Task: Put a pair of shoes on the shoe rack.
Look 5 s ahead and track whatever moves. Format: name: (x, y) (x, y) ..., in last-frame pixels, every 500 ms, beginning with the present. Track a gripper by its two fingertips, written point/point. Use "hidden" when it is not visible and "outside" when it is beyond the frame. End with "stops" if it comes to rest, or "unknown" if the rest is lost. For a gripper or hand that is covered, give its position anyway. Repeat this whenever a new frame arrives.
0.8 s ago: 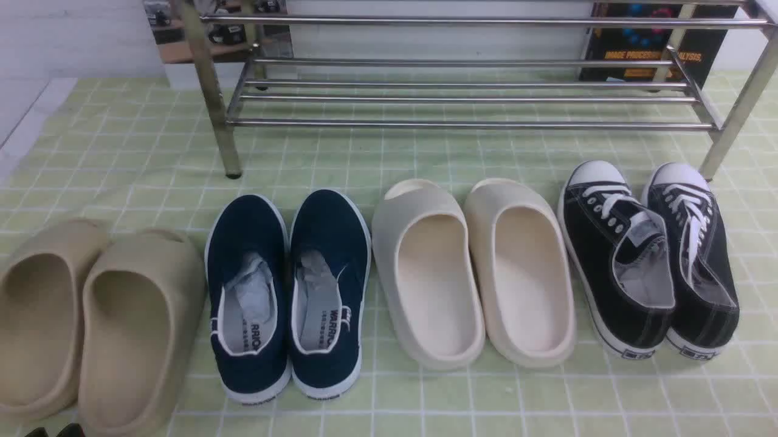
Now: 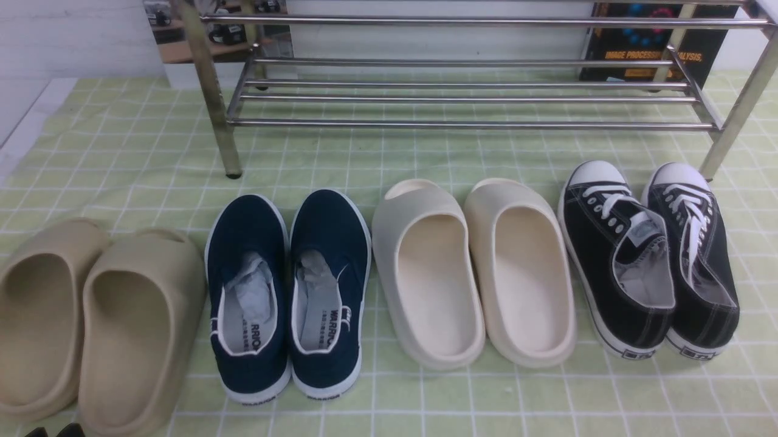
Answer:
black lace-up sneaker: (617, 260) (617, 260) (617, 260) (617, 260) (617, 260) (617, 260) (648, 227) (592, 117) (582, 107) (571, 97) (572, 97)
robot's right gripper: outside outside outside outside (709, 212)/(724, 210) (586, 267)/(621, 263) (612, 228)/(614, 228) (565, 123)/(567, 122) (547, 91)/(562, 89) (635, 74)/(694, 65) (651, 251)/(697, 252)

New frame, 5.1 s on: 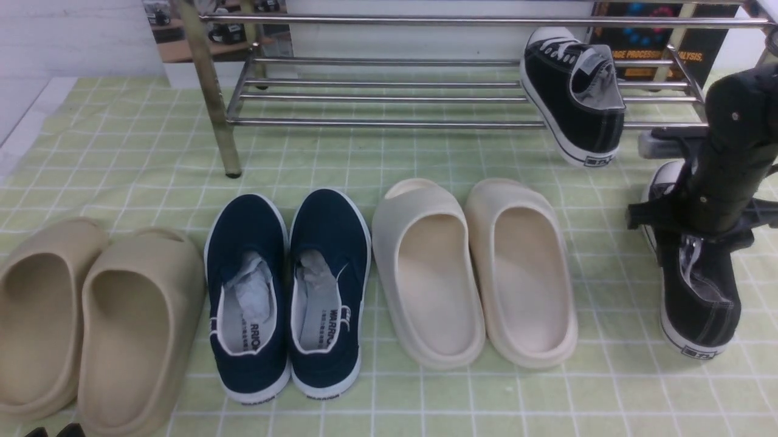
black lace-up sneaker: (692, 261) (722, 181) (681, 140) (639, 98) stops
robot's right gripper: (661, 257)/(702, 257) (707, 187)/(719, 185) (637, 103)/(646, 101) (615, 90)/(642, 86) (664, 25)/(705, 20) outside outside outside outside outside outside

